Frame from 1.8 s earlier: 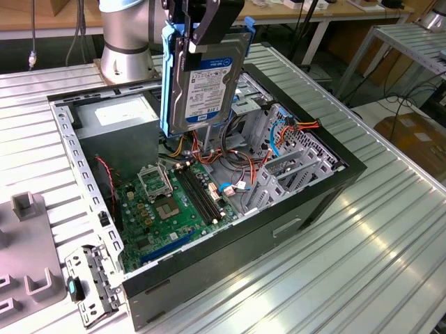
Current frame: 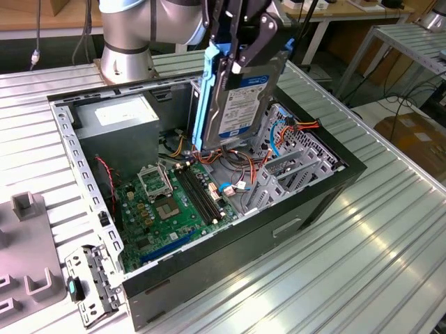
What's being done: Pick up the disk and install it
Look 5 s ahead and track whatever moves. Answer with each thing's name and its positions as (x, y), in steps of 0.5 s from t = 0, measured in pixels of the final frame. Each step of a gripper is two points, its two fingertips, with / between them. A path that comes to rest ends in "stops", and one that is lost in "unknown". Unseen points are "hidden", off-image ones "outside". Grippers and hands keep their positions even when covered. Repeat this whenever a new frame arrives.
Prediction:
hard drive in blue caddy: (240, 96) (248, 95) (256, 97) (264, 103) (273, 108) (281, 111) (288, 112) (294, 113) (301, 113) (304, 115) (305, 116)
gripper: (223, 74)/(234, 87) (232, 73)/(244, 86) (238, 80)/(250, 92) (250, 85)/(263, 98) (260, 87)/(273, 99) (268, 93)/(281, 106) (274, 94)/(287, 107) (283, 94)/(296, 106) (295, 93)/(308, 105) (296, 96)/(309, 108) (297, 97)/(310, 109)

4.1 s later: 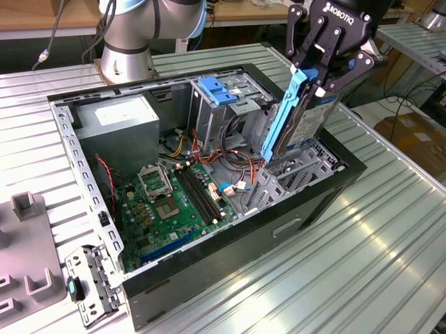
hard drive in blue caddy: (302, 113) (304, 115) (305, 117) (307, 118) (308, 120) (309, 122) (309, 124) (309, 124) (308, 126) (307, 128) (305, 131)
gripper: (295, 94)/(308, 105) (297, 96)/(309, 108) (297, 97)/(310, 109) (299, 100)/(312, 112) (300, 102)/(312, 113) (300, 104)/(312, 116) stops

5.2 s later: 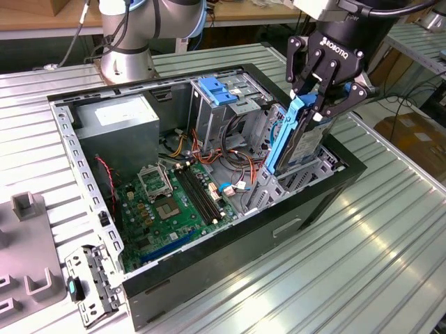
hard drive in blue caddy: (305, 131) (292, 156) (280, 181) stops
gripper: (296, 114)/(308, 126) (295, 115)/(307, 127) (294, 113)/(309, 128) (293, 114)/(308, 129) (291, 121)/(305, 135) (295, 133)/(296, 134) (294, 136)/(294, 137) (294, 136)/(294, 137) (294, 137)/(294, 137) (297, 135)/(298, 136) (305, 132)/(306, 133)

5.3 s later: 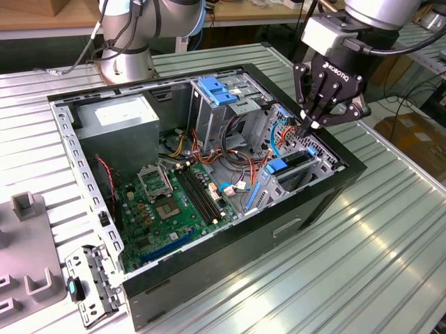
gripper: (306, 132)/(306, 132) (311, 130)/(311, 130) (319, 125)/(319, 125) (324, 119)/(324, 119) (325, 119)/(325, 119) (326, 119)/(326, 119) (329, 116)/(329, 116) (329, 116)/(329, 116) (329, 117)/(329, 118) (327, 118)/(331, 119) (325, 118)/(332, 121)

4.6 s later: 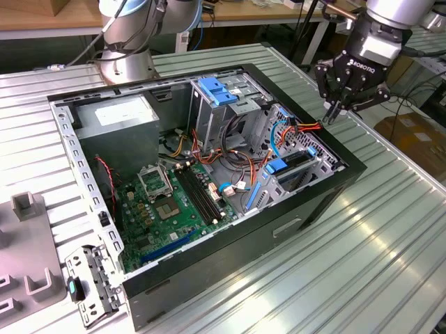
gripper: (327, 118)/(331, 119) (324, 118)/(332, 121) (324, 119)/(332, 121) (321, 119)/(333, 122) (319, 119)/(330, 122) (317, 121)/(328, 123) (318, 122)/(328, 123) (322, 121)/(325, 122) (319, 122)/(323, 123) stops

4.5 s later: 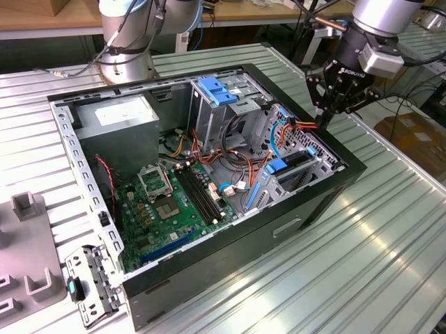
gripper: (319, 122)/(323, 123) (317, 123)/(320, 124) (316, 123)/(320, 124) (316, 123)/(319, 124) (316, 123)/(319, 125) (314, 124)/(317, 125) (313, 124)/(316, 126) (312, 124)/(315, 126) stops

